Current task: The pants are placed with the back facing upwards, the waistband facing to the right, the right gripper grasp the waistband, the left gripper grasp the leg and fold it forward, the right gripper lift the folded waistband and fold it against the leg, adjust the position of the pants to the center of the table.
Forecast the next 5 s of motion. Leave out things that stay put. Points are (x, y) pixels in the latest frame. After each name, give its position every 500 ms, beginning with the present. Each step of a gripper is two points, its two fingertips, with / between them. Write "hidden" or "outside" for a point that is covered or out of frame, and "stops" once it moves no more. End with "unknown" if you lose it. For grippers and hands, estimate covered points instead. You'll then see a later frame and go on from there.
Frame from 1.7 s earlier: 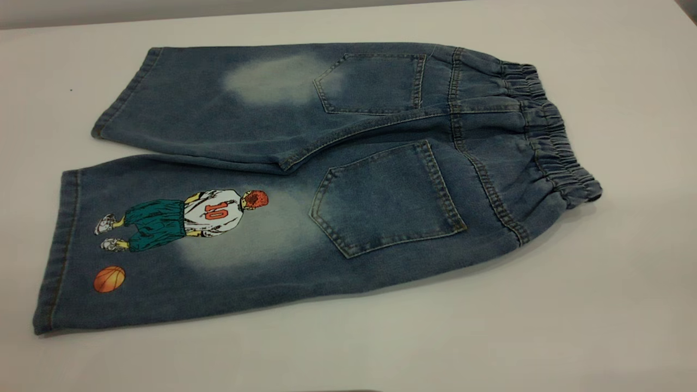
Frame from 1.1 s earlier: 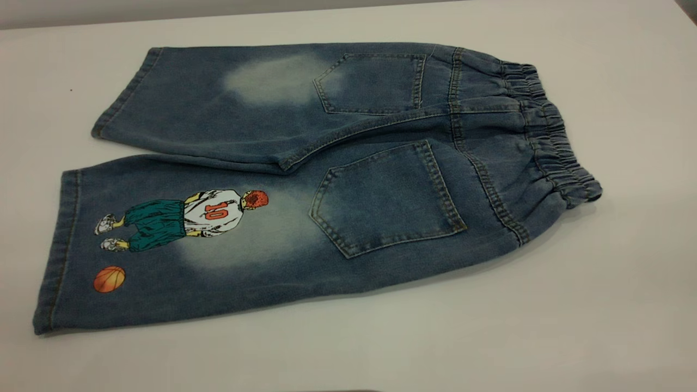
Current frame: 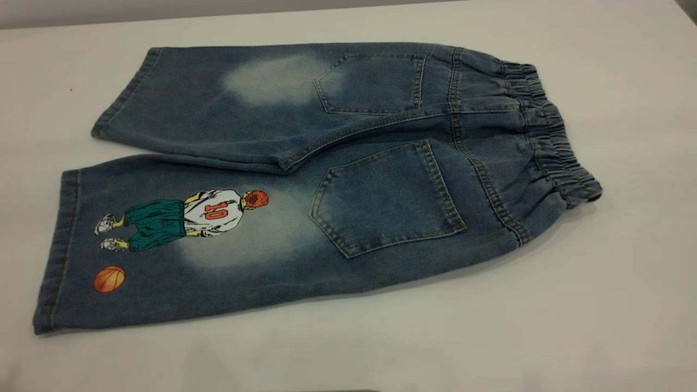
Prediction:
robot's left gripper: outside outside outside outside outside outside outside outside/(30, 252) (5, 323)/(57, 312) (22, 335)/(59, 328) (43, 298)/(47, 297)
robot's right gripper: outside (688, 13)/outside (591, 131)/(634, 161) (567, 171)/(610, 199) (548, 183)/(587, 211) (550, 175)/(566, 188) (548, 180)/(549, 181) (548, 184)/(550, 185) (548, 183)/(550, 185) (547, 184)/(549, 185) (538, 179)/(540, 180)

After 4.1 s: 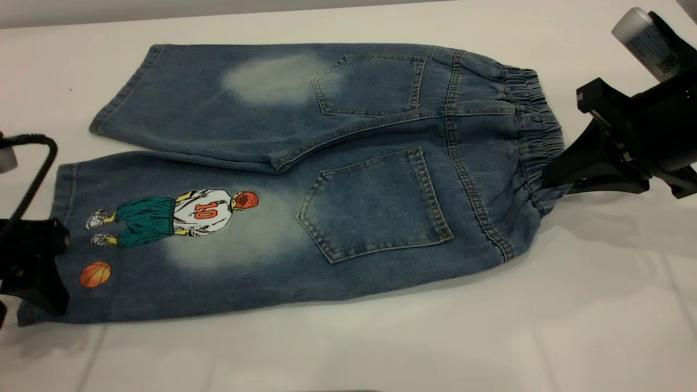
blue denim pants: (298, 177) (301, 170) (304, 163) (308, 142) (312, 112) (317, 82) (323, 64) (329, 56) (339, 49) stops
robot's left gripper: (8, 324)/(60, 313) (30, 331)/(53, 327) (41, 276)/(45, 276) (29, 146)/(33, 146) (68, 40)/(71, 40) (134, 16)/(138, 16) (156, 22)/(158, 22) outside outside (140, 20)/(178, 24) (177, 34)/(214, 39)
robot's right gripper: (548, 183)/(550, 185) (547, 184)/(549, 186) (537, 177)/(539, 178) (548, 108)/(550, 110) (543, 31)/(545, 32) (533, 3)/(535, 5) outside outside outside outside/(556, 27) (530, 28)/(557, 54)

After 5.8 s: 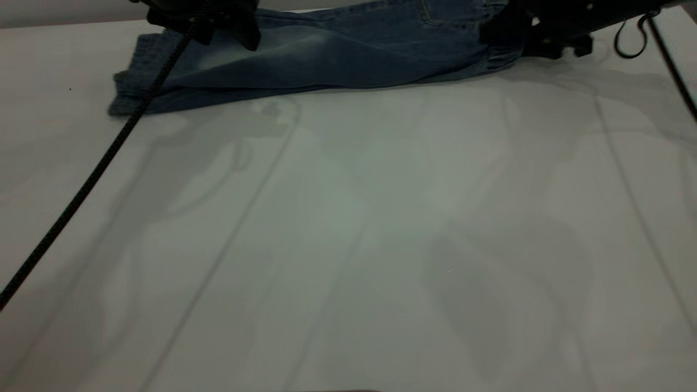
blue denim pants: (320, 50) (343, 54) (366, 59) (376, 61) (374, 61) (368, 61) (359, 61) (351, 60) (339, 62) (333, 64) (332, 65)
robot's left gripper: (230, 29)/(267, 35) (283, 17)/(320, 24) (362, 75)/(396, 83) (351, 13)/(386, 22) (247, 27)/(282, 36) (254, 86)/(287, 94) (246, 46)/(279, 57) outside outside outside (311, 72)/(322, 94)
robot's right gripper: (486, 45)/(494, 52) outside outside outside outside outside outside outside outside/(314, 3) outside (490, 4)/(528, 12)

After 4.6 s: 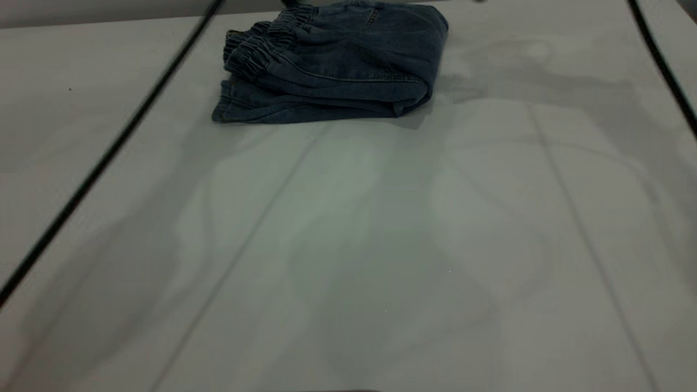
blue denim pants: (332, 65) (333, 65) (363, 78) (362, 78) (362, 78) (338, 102) (332, 108) stops
robot's left gripper: outside (317, 79)/(330, 100) (366, 91)/(390, 110) (362, 26)/(386, 48) (386, 50)/(413, 68) (360, 84)/(385, 104) outside/(387, 9) outside outside outside outside
robot's right gripper: outside (489, 3)/(527, 12) (490, 1)/(528, 9) outside/(570, 1) outside/(571, 3) outside/(570, 4) outside outside outside outside outside

